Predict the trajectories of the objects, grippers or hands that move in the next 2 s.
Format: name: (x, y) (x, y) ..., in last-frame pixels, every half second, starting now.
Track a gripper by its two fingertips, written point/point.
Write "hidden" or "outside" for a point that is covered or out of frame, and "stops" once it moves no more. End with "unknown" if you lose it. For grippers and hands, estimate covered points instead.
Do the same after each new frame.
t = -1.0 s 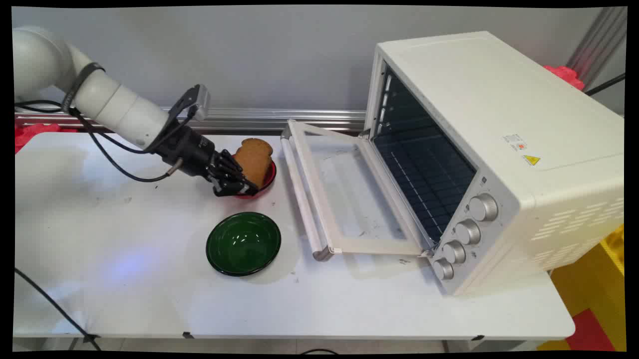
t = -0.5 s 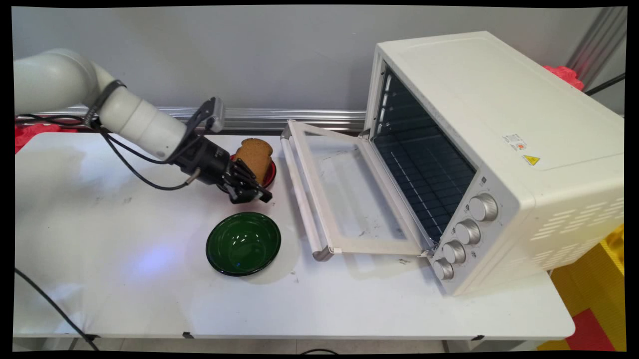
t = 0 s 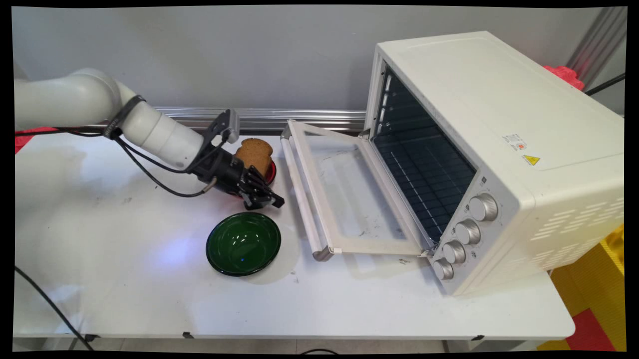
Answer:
white oven door with glass window: (350, 189) (351, 189) (353, 187) (359, 180) (369, 170)
black robot gripper: (283, 201)/(279, 206) (296, 201)/(292, 206) (306, 196)/(302, 201) (315, 184)/(311, 189) (332, 165)/(329, 170)

